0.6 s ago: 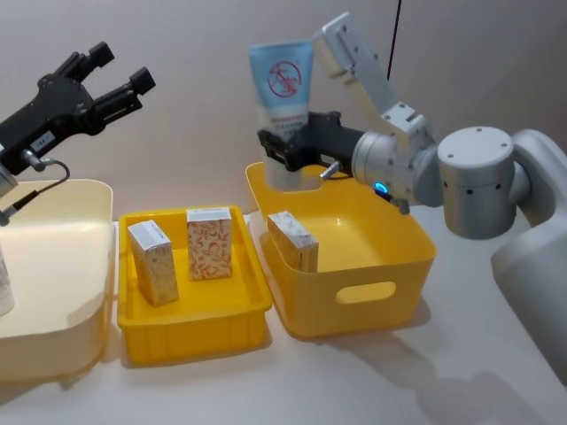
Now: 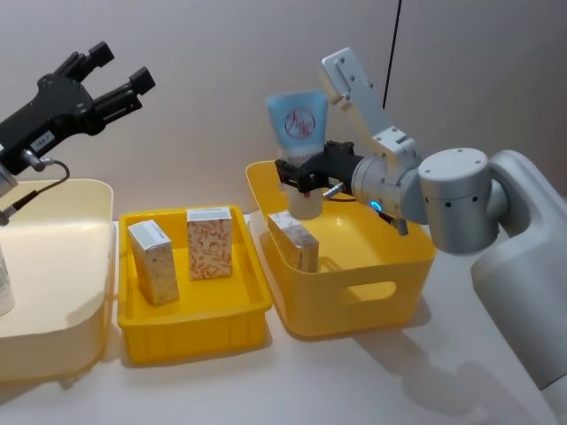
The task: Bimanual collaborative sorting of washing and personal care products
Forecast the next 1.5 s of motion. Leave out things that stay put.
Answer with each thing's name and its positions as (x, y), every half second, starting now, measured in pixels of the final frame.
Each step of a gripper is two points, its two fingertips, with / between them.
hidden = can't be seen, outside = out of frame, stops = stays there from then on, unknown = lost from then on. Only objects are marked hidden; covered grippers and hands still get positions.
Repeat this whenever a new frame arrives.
blue and white tube: (300, 151) (307, 177) stops
right gripper: (277, 166)/(297, 154) (275, 176)/(313, 158) stops

